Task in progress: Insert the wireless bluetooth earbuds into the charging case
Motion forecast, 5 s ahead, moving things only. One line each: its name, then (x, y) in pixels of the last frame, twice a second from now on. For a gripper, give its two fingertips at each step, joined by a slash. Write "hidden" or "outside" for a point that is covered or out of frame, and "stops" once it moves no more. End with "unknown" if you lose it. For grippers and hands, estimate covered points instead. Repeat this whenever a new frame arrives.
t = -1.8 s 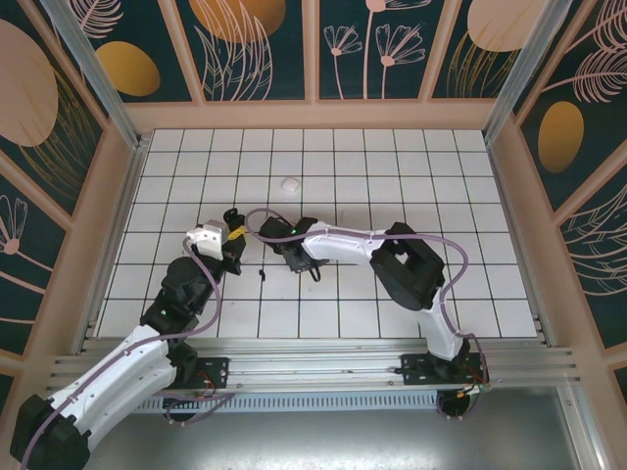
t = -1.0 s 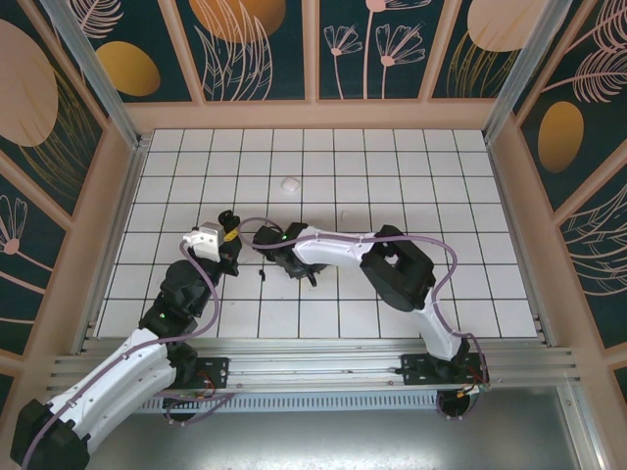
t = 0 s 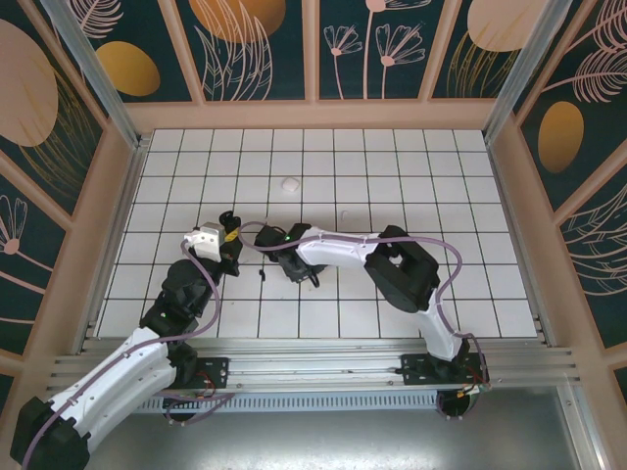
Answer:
black charging case: (229, 221) (234, 223) (243, 224) (258, 225) (259, 222) (255, 220) (255, 221) (254, 221) (257, 220) (260, 222) (272, 226)
black earbud B: hidden hidden (318, 266) hidden (322, 261) hidden hidden hidden hidden hidden (349, 249)
robot's left gripper: (231, 228)/(235, 229) (232, 228)/(237, 230) (247, 232)/(251, 234) (257, 232)/(261, 234) (258, 230)/(262, 231) (256, 228)/(260, 230) (256, 229)/(260, 231) (255, 228)/(259, 230) (256, 227)/(260, 229) (257, 228)/(261, 230) (271, 232)/(275, 235)
robot's right gripper: (308, 269)/(315, 265) (321, 262)/(325, 261) (316, 266)/(320, 268) (321, 259)/(333, 264) (314, 248)/(326, 247) (315, 262)/(321, 258) (316, 258)/(321, 254) (318, 258)/(322, 255) (337, 258)/(343, 256) (356, 255)/(360, 256) (347, 241)/(351, 243)

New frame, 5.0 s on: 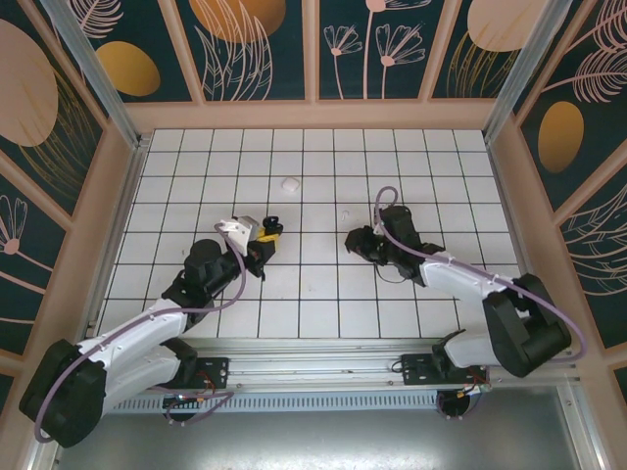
black charging case: (272, 226) (303, 226) (306, 219) (308, 211) (307, 206) (305, 204) (303, 201) (302, 201) (300, 201) (299, 215) (296, 219)
robot's left gripper: (272, 232)/(275, 235) (302, 232)/(304, 236) (305, 225)/(307, 228) (310, 215)/(311, 218) (310, 213)/(311, 216) (309, 210)/(310, 213) (306, 207)/(307, 210) (303, 207)/(305, 210) (303, 208)/(304, 211) (299, 221)/(301, 225) (297, 224)/(299, 228)
robot's right gripper: (347, 240)/(350, 242) (336, 206)/(338, 207) (326, 198)/(328, 197) (320, 193)/(322, 192) (316, 192)/(318, 190) (313, 191)/(315, 189) (313, 190)/(315, 188) (310, 195)/(313, 192) (306, 196)/(317, 190) (317, 184)/(324, 182) (303, 210)/(305, 209)

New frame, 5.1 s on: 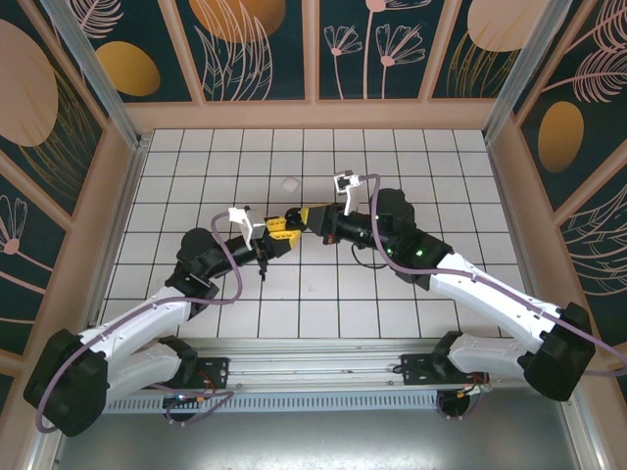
black charging case: (295, 219) (282, 219) (268, 218) (248, 221) (234, 222) (236, 223) (240, 224) (244, 225) (252, 226) (275, 229) (285, 229)
robot's left gripper: (296, 225)/(298, 230) (290, 223)/(292, 227) (269, 224)/(272, 227) (247, 227)/(251, 230) (235, 229)/(240, 232) (236, 231)/(240, 234) (236, 232)/(240, 234) (236, 232)/(241, 234) (255, 236)/(259, 239) (275, 232)/(278, 236) (284, 230)/(287, 234)
robot's right gripper: (303, 212)/(303, 211) (304, 214)/(308, 212) (321, 212)/(327, 213) (274, 237)/(279, 238) (253, 259)/(260, 258) (253, 268)/(262, 266) (256, 271)/(264, 269) (261, 272)/(265, 271) (307, 263)/(310, 263) (346, 219)/(348, 219) (355, 257)/(359, 257)

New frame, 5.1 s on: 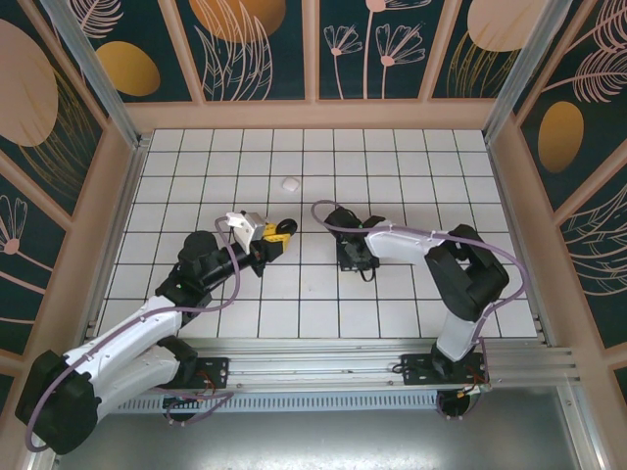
black charging case: (286, 228) (293, 230) (300, 233) (302, 232) (299, 227) (301, 228) (302, 231) (300, 234) (299, 237) stops
robot's left gripper: (284, 231)/(287, 234) (285, 231)/(288, 235) (299, 235)/(300, 239) (301, 234)/(302, 238) (299, 230)/(300, 234) (301, 236)/(302, 239) (300, 237)/(301, 241) (299, 238)/(301, 241) (298, 242)/(300, 245) stops
robot's right gripper: (355, 264)/(359, 264) (351, 260)/(364, 260) (334, 222)/(353, 212) (305, 236)/(321, 222) (304, 230)/(320, 218) (312, 218)/(328, 211) (340, 205)/(358, 204) (360, 242)/(370, 246) (351, 258)/(359, 260) stops

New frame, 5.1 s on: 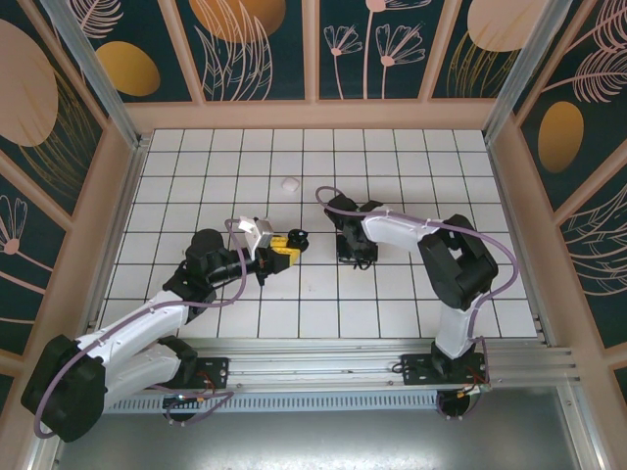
robot's left gripper: (295, 246)/(297, 250) (297, 245)/(299, 248) (303, 229)/(305, 231) (314, 222)/(317, 224) (317, 221)/(319, 223) (317, 221)/(319, 224) (317, 222)/(319, 224) (317, 224)/(319, 227) (317, 224)/(319, 226) (316, 222)/(319, 224) (316, 215)/(318, 218)
robot's right gripper: (353, 260)/(357, 260) (352, 239)/(355, 239) (342, 208)/(345, 208) (322, 203)/(326, 202) (316, 201)/(320, 200) (318, 205)/(322, 204) (316, 207)/(319, 206) (317, 211)/(321, 210) (316, 212)/(321, 212) (313, 214)/(321, 213) (307, 208)/(318, 207)

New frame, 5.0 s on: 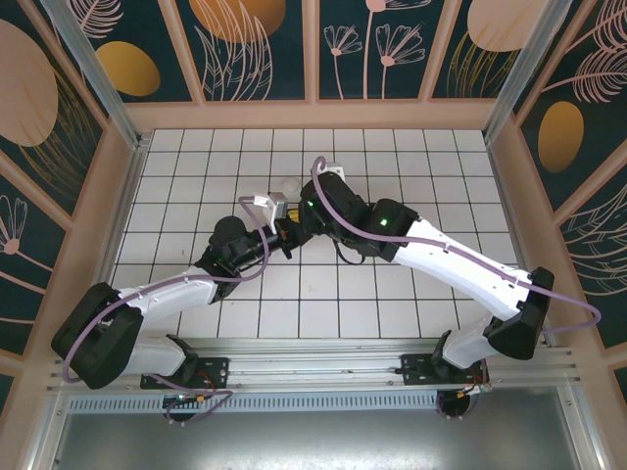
black charging case: hidden hidden hidden hidden (325, 224) (324, 225) (319, 222) (299, 212) (262, 207) (249, 227) hidden
robot's left gripper: (316, 215)/(318, 218) (316, 215)/(318, 218) (322, 229)/(323, 233) (325, 230)/(326, 234) (321, 224)/(322, 228) (322, 229)/(323, 234) (320, 227)/(321, 231) (308, 216)/(310, 218) (254, 215)/(257, 215) (242, 231)/(246, 230) (222, 223)/(238, 218)
robot's right gripper: (307, 208)/(318, 207) (307, 201)/(318, 200) (342, 185)/(349, 186) (315, 205)/(324, 206) (330, 200)/(338, 199) (320, 206)/(329, 209) (320, 215)/(326, 214) (349, 197)/(361, 197) (357, 202)/(372, 206) (307, 179)/(323, 180) (287, 178)/(304, 173)

